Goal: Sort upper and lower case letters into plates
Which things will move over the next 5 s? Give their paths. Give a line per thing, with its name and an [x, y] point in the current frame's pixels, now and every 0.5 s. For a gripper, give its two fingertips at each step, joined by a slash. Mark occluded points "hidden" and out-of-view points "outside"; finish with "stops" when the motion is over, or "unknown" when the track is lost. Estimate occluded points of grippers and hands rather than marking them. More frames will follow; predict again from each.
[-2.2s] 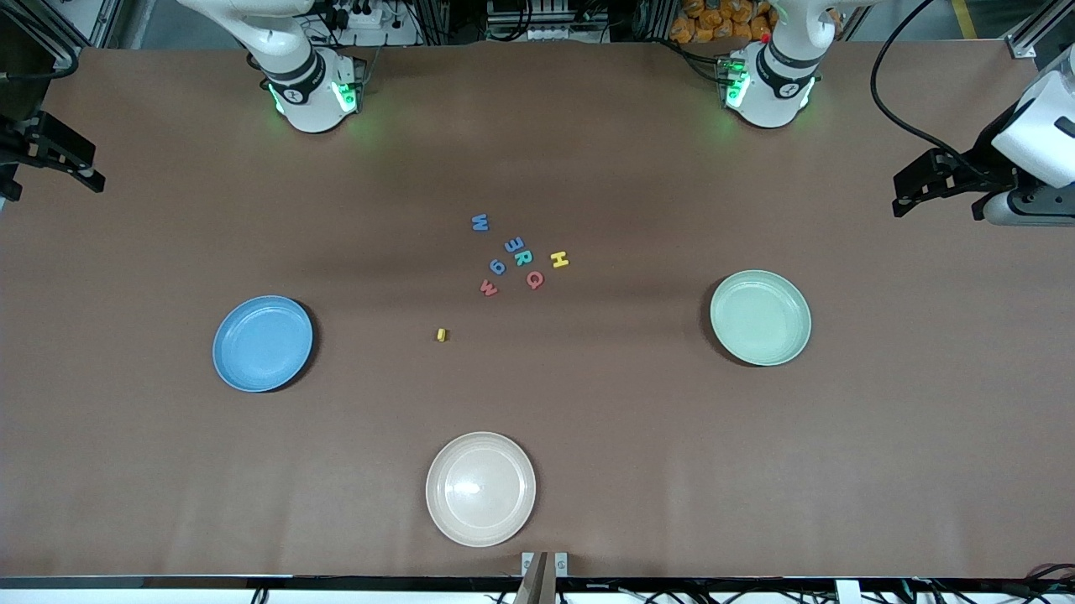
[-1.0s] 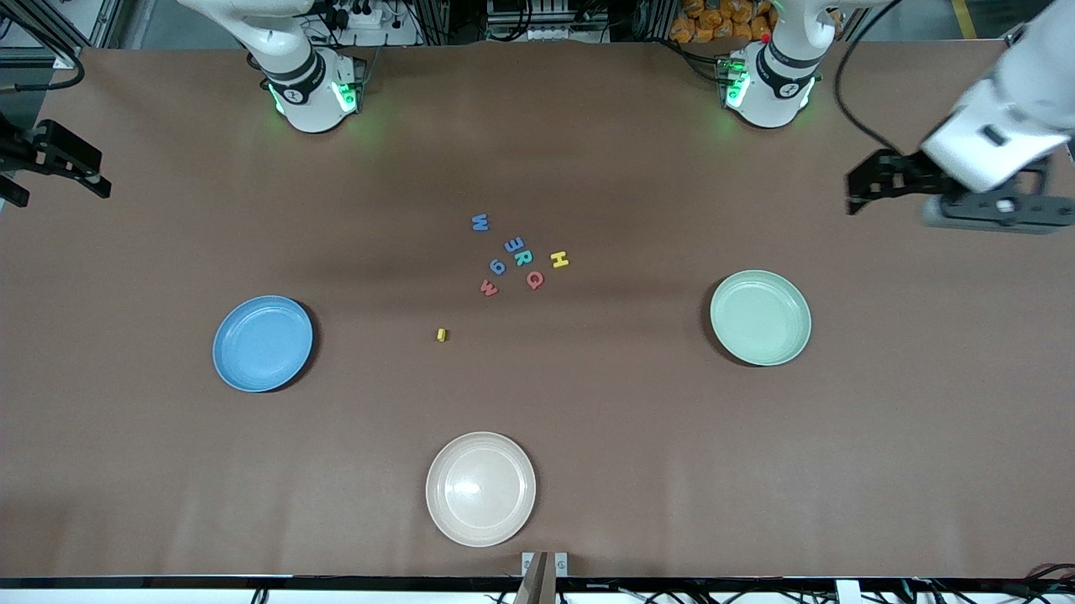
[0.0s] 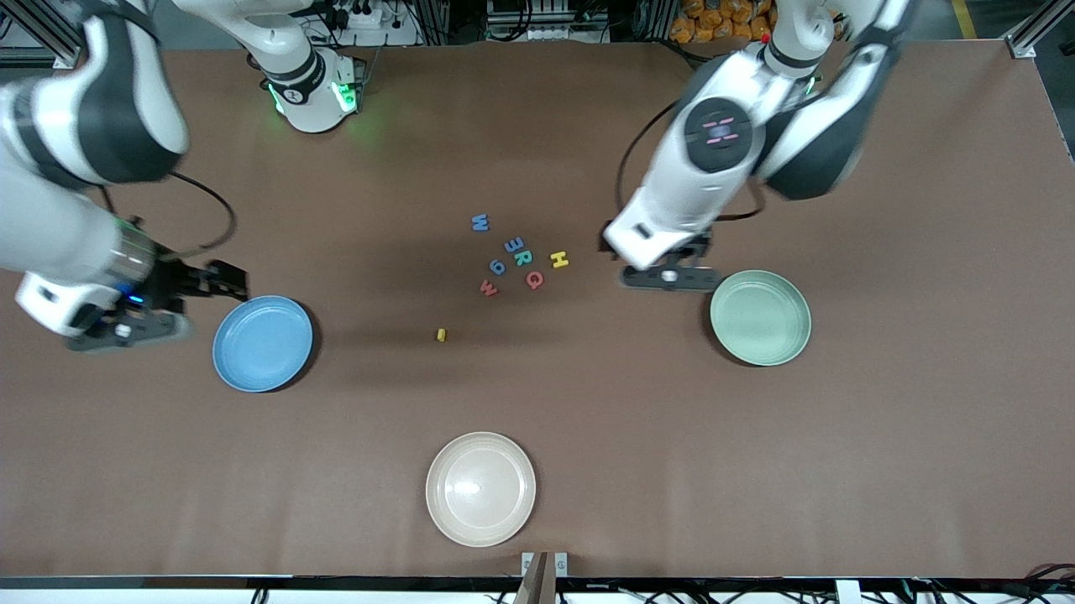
robot's left gripper: [614, 256]/[669, 258] [543, 265]/[591, 268] [540, 248]/[582, 262] [537, 257]/[580, 257] [537, 252]/[577, 246] [539, 252]/[577, 246] [546, 256]/[573, 252] [545, 260]/[567, 256] [546, 261]/[564, 258] [547, 261]/[563, 259] [571, 272]/[587, 269]
robot's right gripper: [187, 308]/[246, 297] [270, 337]/[323, 328] [344, 344]/[394, 340] [389, 347]/[435, 345] [403, 337]/[447, 335] [413, 331]/[455, 334] [417, 331]/[455, 336] [439, 332]/[448, 333] [436, 337]/[441, 338] [332, 344]/[337, 345] [258, 347]/[263, 347]

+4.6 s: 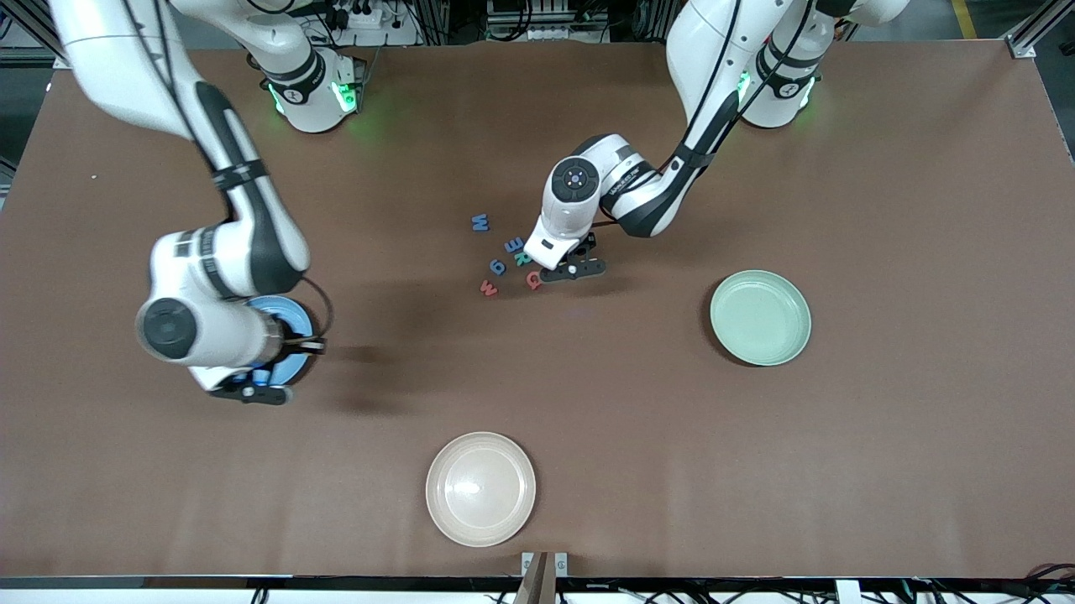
robot's left gripper: [549, 261]/[564, 259] [580, 274]/[596, 272] [637, 281]/[655, 282] [727, 300]/[744, 304] [735, 302]/[751, 307] [731, 300]/[760, 310] [697, 298]/[742, 303] [680, 297]/[725, 299] [679, 297]/[724, 298] [670, 296]/[715, 296] [622, 291]/[668, 285]
robot's right gripper: [305, 345]/[310, 345] [258, 347]/[263, 347] [237, 348]/[273, 348] [259, 347]/[305, 345] [331, 338]/[378, 331] [417, 321]/[461, 304] [454, 308]/[492, 288] [466, 297]/[502, 276] stops

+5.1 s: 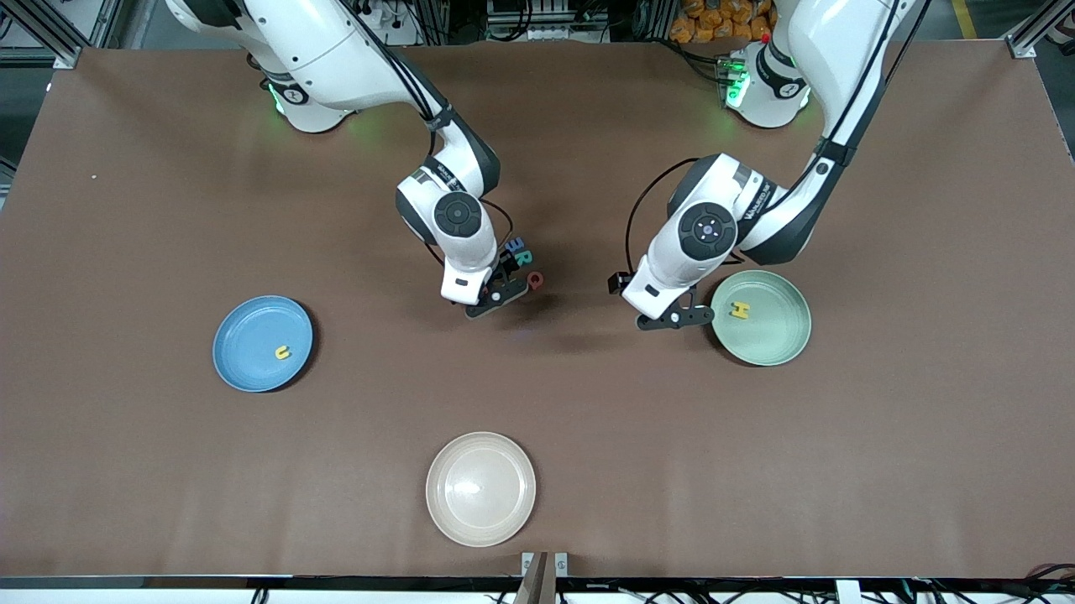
robot's left gripper: [621, 292]/[667, 286] [620, 296]/[665, 290] [618, 296]/[663, 289] [574, 285]/[618, 273] [531, 269]/[569, 250] [512, 258]/[547, 237] [513, 266]/[548, 245] [515, 265]/[542, 249] [517, 265]/[540, 251] stops
robot's right gripper: [467, 298]/[503, 279] [473, 297]/[495, 285] [477, 297]/[488, 292] [414, 337]/[427, 333] [313, 366]/[327, 363] [236, 356]/[250, 352] [216, 351]/[256, 341] [214, 352]/[262, 340] [214, 352]/[262, 339] [218, 350]/[265, 337] [223, 349]/[271, 336]

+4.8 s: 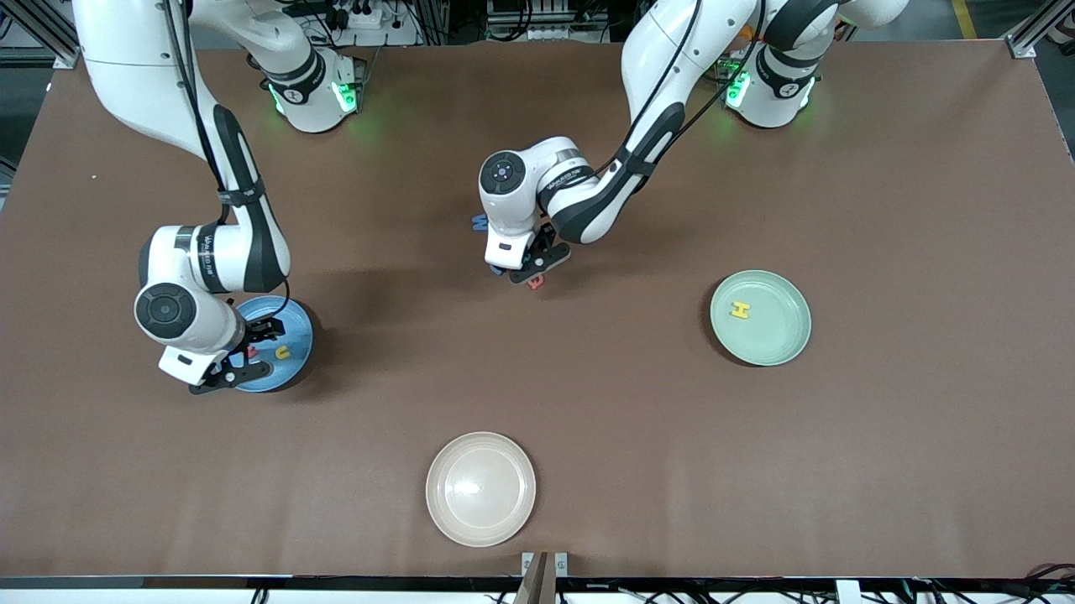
robot's left gripper: [515, 268]/[535, 257] [516, 268]/[535, 257] [517, 268]/[532, 259] [517, 268]/[532, 259] [518, 269]/[533, 261] [519, 276]/[533, 267] [541, 284]/[557, 276] [612, 300]/[631, 298] [710, 299]/[728, 303] [749, 288]/[766, 295] [747, 284]/[779, 297]
robot's right gripper: [223, 349]/[270, 336] [225, 347]/[273, 335] [248, 339]/[295, 329] [296, 333]/[342, 327] [323, 327]/[369, 326] [339, 323]/[384, 326] [343, 319]/[389, 323] [410, 283]/[454, 294] [458, 243]/[495, 267] [492, 224]/[519, 255] [488, 228]/[510, 260]

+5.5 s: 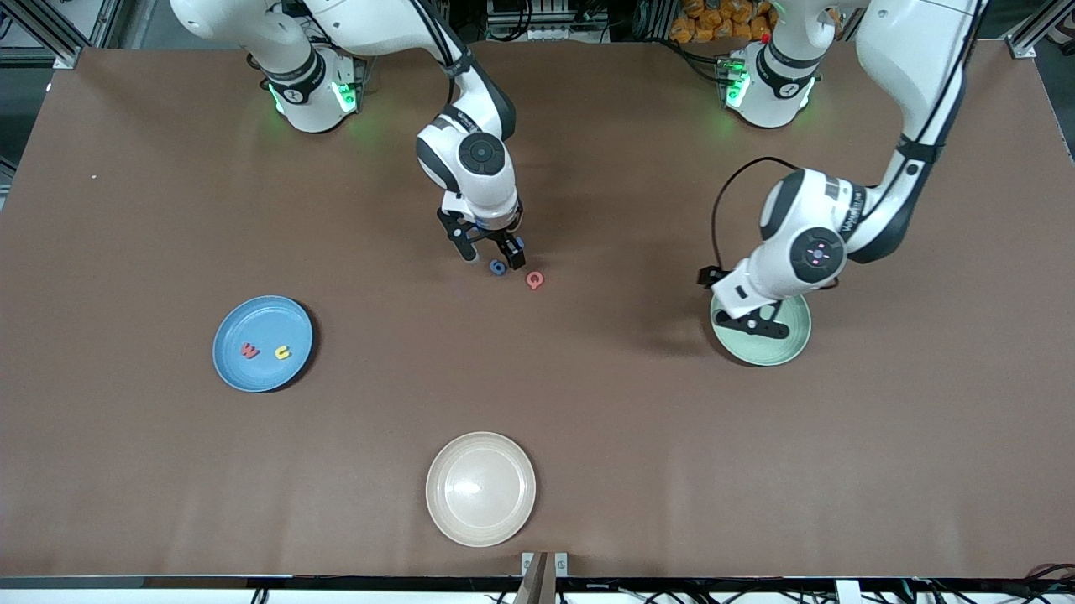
blue lowercase m: [514, 245] [514, 245] [514, 245] [514, 245] [514, 245] [513, 247] [492, 269] [467, 295] hidden hidden [239, 358]
robot's left gripper: [707, 286]/[751, 295] [650, 286]/[695, 284] [641, 289]/[686, 286] [641, 290]/[686, 286] [639, 289]/[683, 285] [637, 292]/[681, 288] [593, 290]/[637, 283] [556, 280]/[599, 272] [513, 270]/[556, 267] [517, 275]/[557, 274] [521, 276]/[549, 276]
robot's right gripper: [491, 232]/[512, 263] [502, 231]/[523, 262] [504, 229]/[525, 259] [504, 228]/[525, 259] [507, 235]/[524, 257] [514, 242]/[521, 251] [493, 266]/[501, 274] [441, 305]/[451, 314] [328, 348]/[339, 356] [240, 360]/[253, 366] [218, 340]/[252, 352]

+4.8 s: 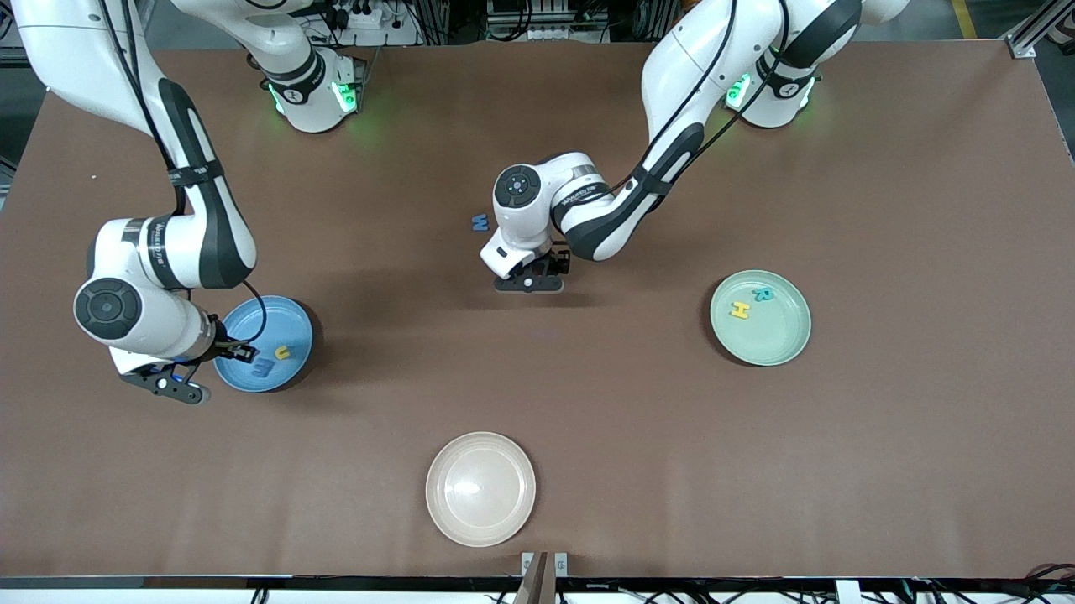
robot's left gripper: [519, 276]/[552, 276] [522, 276]/[548, 276] [525, 276]/[541, 276] [532, 285]/[548, 284] [579, 298]/[596, 298] [671, 301]/[688, 305] [742, 298]/[759, 304] [761, 299]/[777, 306] [775, 308]/[791, 316] [762, 302]/[801, 321] [752, 305]/[794, 320]
robot's right gripper: [222, 346]/[246, 355] [220, 337]/[265, 352] [242, 340]/[289, 351] [276, 334]/[322, 343] [351, 316]/[399, 318] [425, 298]/[468, 278] [471, 300]/[500, 268] [478, 297]/[500, 264] [478, 288]/[500, 255] stops

